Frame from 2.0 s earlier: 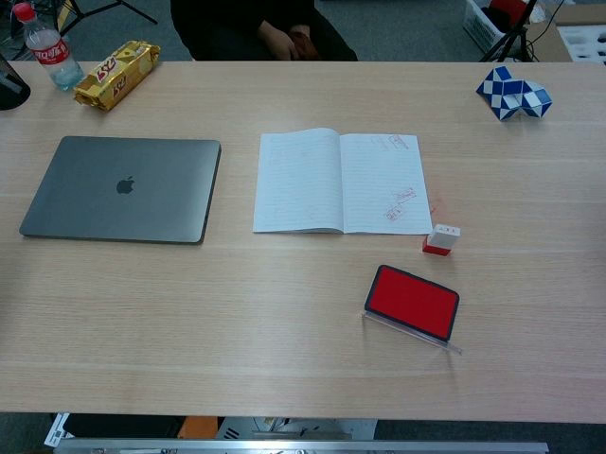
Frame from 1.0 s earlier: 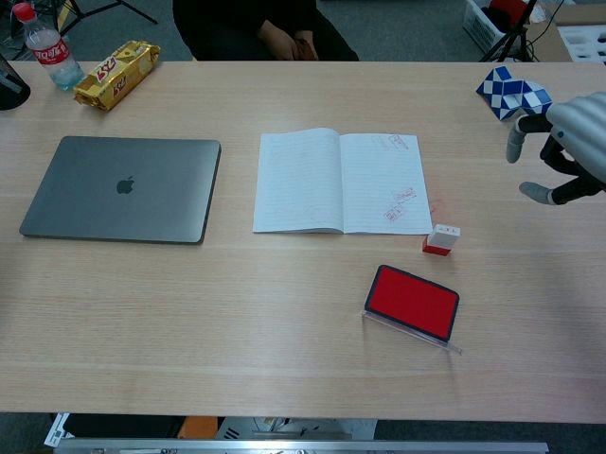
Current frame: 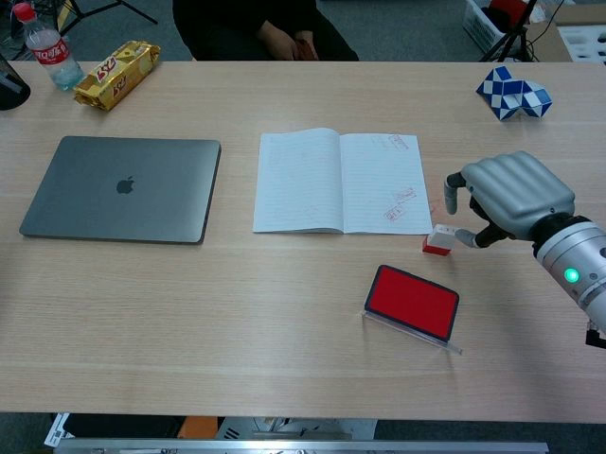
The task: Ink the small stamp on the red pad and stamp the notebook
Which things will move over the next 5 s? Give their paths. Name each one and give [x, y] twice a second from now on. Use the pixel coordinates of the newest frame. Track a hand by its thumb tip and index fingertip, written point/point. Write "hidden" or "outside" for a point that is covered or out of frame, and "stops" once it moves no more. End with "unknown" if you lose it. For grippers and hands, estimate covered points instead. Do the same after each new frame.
grey robot hand: [457, 234]/[452, 212] [450, 238]/[445, 218] [442, 238]/[438, 219] [439, 240]/[434, 221] [437, 245]/[433, 226] [435, 252]/[430, 234] [435, 247]/[431, 230] [439, 247]/[436, 231] stops

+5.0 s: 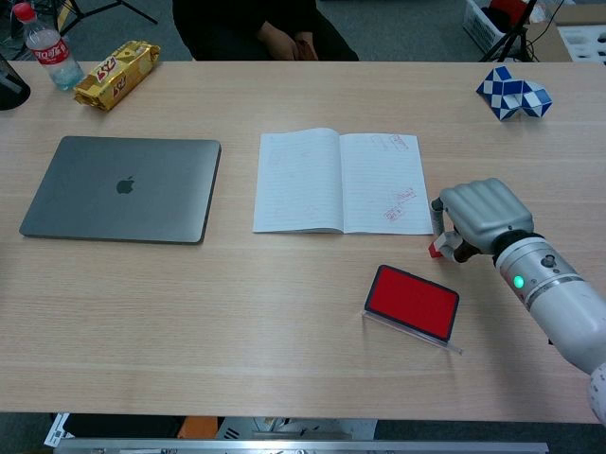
small white and red stamp: [446, 244] [439, 242] [421, 277] [417, 283] [414, 286] [414, 288] [415, 286] [415, 282] [417, 282] [423, 275] [431, 216]
grey robot hand: [441, 248]/[439, 234] [439, 245]/[438, 231] [423, 281]/[417, 267] [419, 287]/[412, 273] [417, 289]/[409, 277] [416, 292]/[408, 280] [416, 292]/[409, 279] [417, 289]/[410, 276] [418, 289]/[412, 276] [425, 280]/[421, 267] [435, 220]/[431, 205]

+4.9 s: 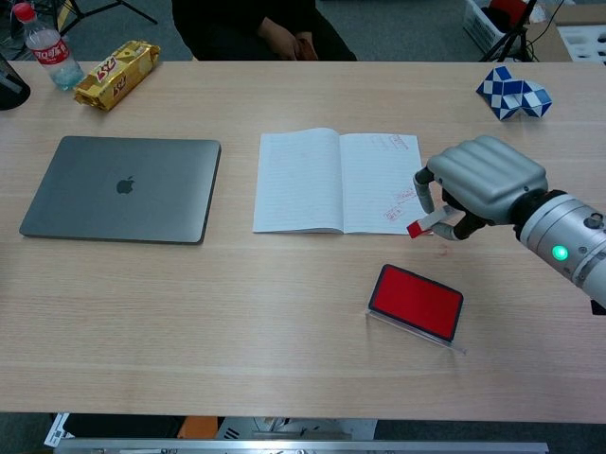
small white and red stamp: [430, 222] [437, 193] [409, 188] [385, 193] [381, 185] [376, 183] [372, 186] [371, 185] [370, 184] [371, 181] [393, 168]
grey robot hand: [434, 226]/[430, 211] [438, 196]/[436, 182] [411, 189]/[407, 177] [386, 196]/[383, 184] [381, 189]/[377, 176] [375, 187]/[370, 174] [371, 191]/[366, 178] [370, 191]/[365, 178] [371, 192]/[367, 178] [372, 189]/[368, 176] [395, 175]/[392, 162]

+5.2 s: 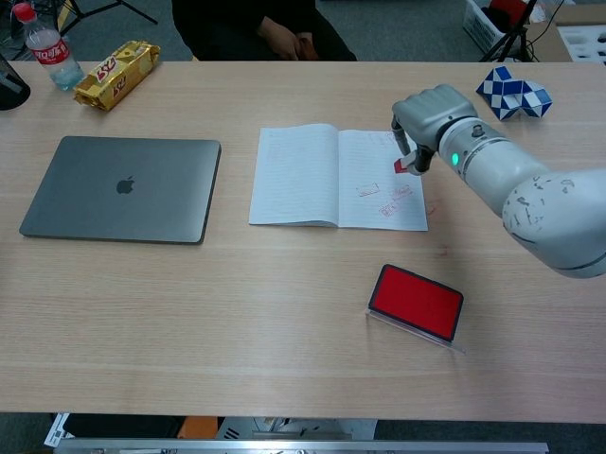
small white and red stamp: [408, 161] [412, 165] [403, 167] [403, 168] [401, 168] [395, 168] [394, 168] [392, 167] [391, 163] [393, 158] [391, 165]
grey robot hand: [410, 167]/[407, 154] [412, 172]/[410, 158] [402, 174]/[401, 159] [402, 175]/[400, 161] [401, 174]/[399, 160] [401, 172]/[394, 156] [398, 171]/[391, 156] [394, 169]/[387, 155] [393, 165]/[386, 151] [395, 162]/[389, 148] [392, 171]/[386, 157]
human hand on the left: [300, 54]/[296, 61] [300, 54]/[296, 61] [300, 54]/[296, 61] [300, 54]/[296, 61] [300, 54]/[296, 61] [300, 54]/[296, 61] [300, 54]/[296, 61] [301, 55]/[297, 62] [305, 56]/[300, 64] [321, 59]/[314, 66] [325, 58]/[319, 66]
human hand on the right: [303, 45]/[315, 57] [303, 45]/[315, 57] [303, 45]/[315, 57] [303, 45]/[315, 57] [303, 45]/[315, 57] [303, 45]/[315, 57] [303, 45]/[315, 57] [303, 46]/[316, 57] [307, 48]/[320, 58] [319, 50]/[335, 60] [324, 49]/[341, 60]

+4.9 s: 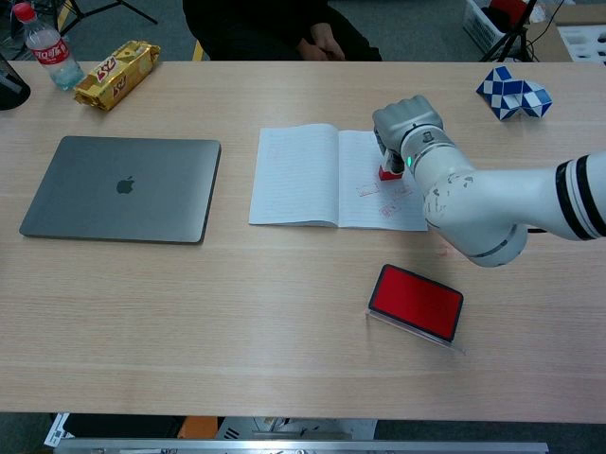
small white and red stamp: [391, 165] [391, 166] [393, 163] [397, 145] [401, 142] [397, 151] [395, 157] [395, 158] [395, 158] [395, 159] [397, 147]
grey robot hand: [392, 170]/[386, 156] [392, 173]/[387, 158] [394, 169]/[388, 155] [400, 150]/[393, 135] [404, 147]/[396, 132] [399, 156]/[393, 142] [396, 164]/[391, 149] [396, 166]/[390, 150] [396, 166]/[390, 150] [396, 167]/[390, 152] [401, 153]/[393, 137]
human hand on the left: [327, 59]/[320, 66] [318, 54]/[313, 63] [309, 45]/[306, 59] stops
human hand on the right: [326, 49]/[343, 60] [317, 46]/[332, 56] [308, 38]/[320, 46] [305, 37]/[318, 46] [306, 38]/[319, 47] stops

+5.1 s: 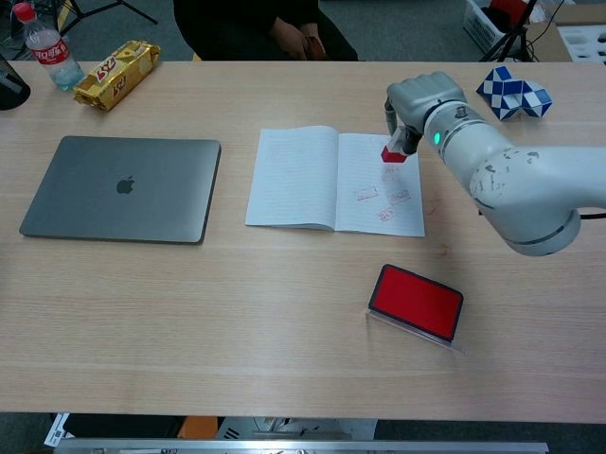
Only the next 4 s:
small white and red stamp: [398, 145] [431, 160] [444, 190] [443, 210] [443, 217] stops
grey robot hand: [401, 150]/[394, 134] [434, 161]/[426, 148] [448, 191]/[438, 181] [449, 212]/[438, 201] [450, 219]/[439, 207] [452, 219]/[440, 205] [461, 215]/[443, 196] [517, 181]/[503, 157] outside

